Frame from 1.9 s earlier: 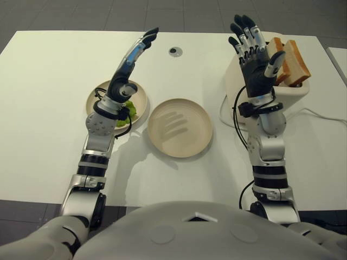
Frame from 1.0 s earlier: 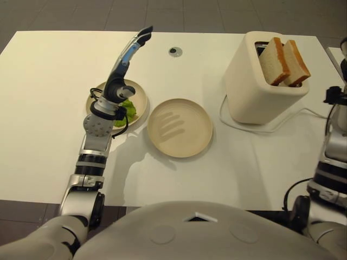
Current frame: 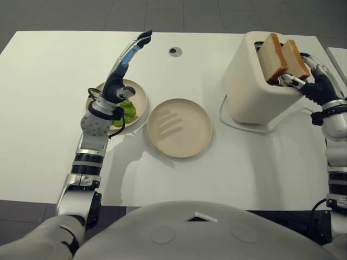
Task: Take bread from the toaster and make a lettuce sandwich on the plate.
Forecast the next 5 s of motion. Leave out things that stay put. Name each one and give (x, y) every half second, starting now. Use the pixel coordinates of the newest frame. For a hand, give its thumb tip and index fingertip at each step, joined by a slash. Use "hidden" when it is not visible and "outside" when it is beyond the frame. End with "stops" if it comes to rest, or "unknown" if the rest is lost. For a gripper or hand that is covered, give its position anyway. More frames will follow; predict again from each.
bread slice: (291, 65) (310, 25) (218, 66) (191, 109) (181, 128) (183, 131) stops
green lettuce leaf: (119, 107) (119, 107) (119, 107) (123, 99) (144, 102) (176, 112) (187, 116) (184, 113) stops
left robot hand: (132, 92)/(144, 44) (139, 91)/(146, 40) (120, 112)/(111, 88) (120, 103)/(121, 86) (139, 106)/(147, 93) (169, 125)/(179, 101) (176, 137)/(187, 106) (175, 128)/(183, 95) (181, 139)/(190, 114) (184, 129)/(193, 111) (182, 123)/(190, 109)
right robot hand: (283, 76)/(301, 55) (329, 22)/(344, 19) (234, 62)/(245, 44) (208, 100)/(209, 89) (217, 94)/(212, 79) (231, 82)/(222, 60) (230, 83)/(219, 61) (226, 86)/(214, 63) (224, 86)/(213, 64) (223, 87)/(212, 65) (222, 88)/(212, 66)

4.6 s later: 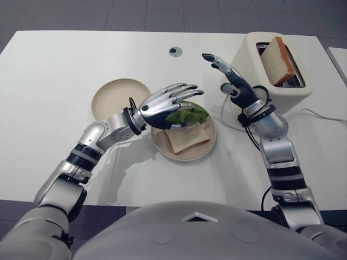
bread slice: (184, 131) (184, 130) (183, 129) (183, 129) (182, 121) (182, 121) (179, 126) stops
bread slice: (277, 63) (277, 63) (277, 63) (277, 63) (277, 63) (277, 63) (277, 63) (277, 63) (277, 63) (275, 63) (275, 56)
green lettuce leaf: (184, 113) (185, 113) (185, 113) (185, 113) (183, 115) (183, 120) (182, 119) stops
beige plate: (184, 131) (183, 130) (182, 129) (182, 129) (180, 121) (180, 121) (181, 126) stops
left robot hand: (185, 125)/(193, 109) (181, 122)/(189, 109) (178, 120)/(185, 110) (183, 132)/(195, 100) (174, 118)/(183, 110) (176, 119)/(186, 112) (176, 141)/(188, 112) (171, 144)/(194, 106) (169, 139)/(189, 100) (170, 137)/(188, 98) (169, 135)/(185, 97)
right robot hand: (223, 87)/(212, 66) (222, 88)/(211, 66) (221, 89)/(211, 67) (221, 88)/(211, 67) (221, 89)/(211, 67) (221, 89)/(211, 68) (221, 89)/(211, 68) (233, 86)/(219, 53) (291, 65)/(296, 31) (274, 72)/(288, 44) (275, 51)/(284, 41)

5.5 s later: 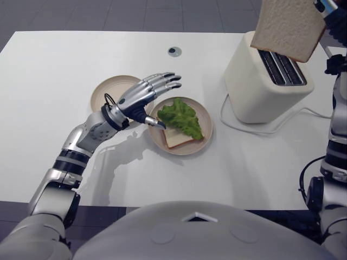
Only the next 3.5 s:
bread slice: (179, 126) (179, 126) (179, 127) (179, 128) (179, 128) (179, 128) (181, 108) (183, 87)
bread slice: (291, 26) (202, 93) (185, 120) (184, 120) (183, 120) (184, 120) (187, 99) (189, 77)
green lettuce leaf: (181, 118) (181, 118) (180, 120) (180, 120) (181, 120) (181, 120) (183, 100) (185, 81)
beige plate: (181, 126) (181, 126) (181, 127) (180, 129) (179, 130) (179, 130) (182, 108) (184, 86)
left robot hand: (165, 128)/(181, 85) (51, 93)/(111, 17) (123, 142)/(181, 100) (154, 155)/(187, 123) (154, 178)/(175, 159) (134, 206)/(152, 201) (135, 156)/(163, 126) (136, 106)/(173, 50)
right robot hand: (316, 2)/(325, 1) (211, 64)/(207, 63) (187, 97)/(189, 92) (193, 90)/(188, 94) (206, 131)/(194, 133) (222, 205)/(204, 198) (244, 139)/(213, 116) (265, 74)/(221, 35)

